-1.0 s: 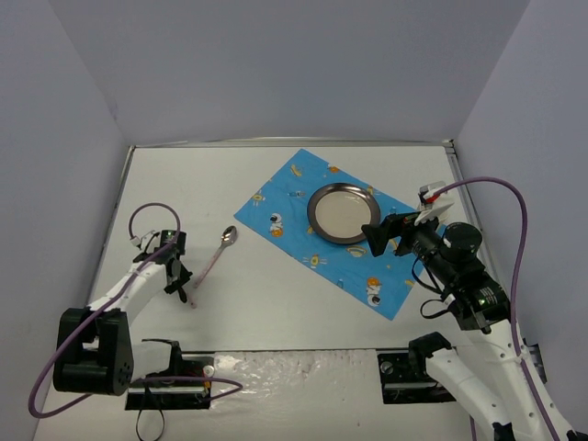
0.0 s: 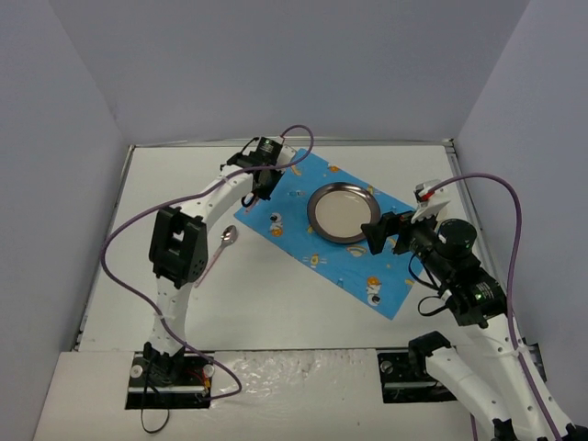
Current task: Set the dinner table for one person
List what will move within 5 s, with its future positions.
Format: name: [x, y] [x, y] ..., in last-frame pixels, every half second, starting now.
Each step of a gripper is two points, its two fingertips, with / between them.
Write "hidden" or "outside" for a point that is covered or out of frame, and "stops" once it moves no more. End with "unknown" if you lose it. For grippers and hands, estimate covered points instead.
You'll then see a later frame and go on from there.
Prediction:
pink-handled fork: [266, 190] [278, 191] [281, 196] stops
pink-handled spoon: [216, 256] [216, 256] [216, 256] [216, 256] [216, 256] [216, 256] [216, 256] [216, 256] [226, 260] [245, 268] [319, 253]
robot's left gripper: [262, 195]/[265, 197] [276, 196]/[278, 198] [277, 200]/[280, 202] [278, 200]/[281, 202] [274, 196]/[284, 203] [240, 193]/[268, 207] [198, 245]/[227, 250] [198, 266]/[225, 266] [212, 265]/[224, 264] [245, 276]/[249, 276] [322, 251]/[326, 253]
robot's right gripper: [362, 225]/[396, 215] [360, 225]/[394, 217] [359, 225]/[393, 217] [359, 225]/[392, 217] [359, 225]/[392, 218] [359, 227]/[392, 218] [357, 232]/[389, 222] [358, 235]/[390, 224] [359, 236]/[391, 225] [359, 236]/[390, 225] [374, 226]/[409, 215]

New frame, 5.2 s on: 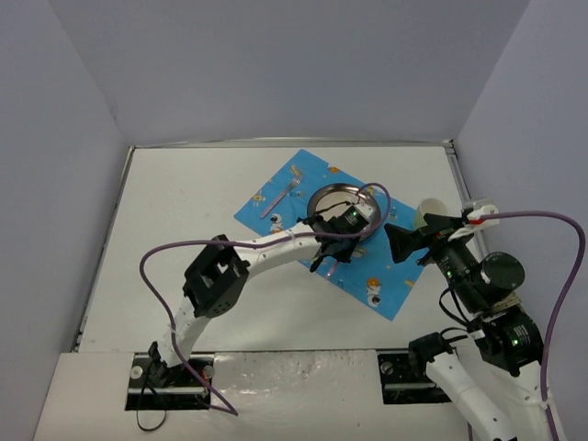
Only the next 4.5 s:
pink-handled spoon: [348, 246] [368, 248] [381, 252] [385, 256] stops
robot's left gripper: [343, 254]/[346, 255] [376, 249]/[379, 251] [374, 261]/[377, 263] [379, 267]/[382, 269] [378, 267]/[390, 272] [369, 267]/[392, 277] [341, 237]/[369, 248] [156, 223]/[200, 218] [114, 262]/[158, 252] [115, 264]/[159, 252]
robot's right gripper: [386, 222]/[424, 212] [397, 225]/[436, 217] [397, 227]/[437, 219] [398, 228]/[438, 220] [399, 229]/[438, 221] [406, 228]/[447, 219] [429, 222]/[476, 217] [438, 230]/[485, 231] [450, 245]/[497, 250] [446, 243]/[493, 247]

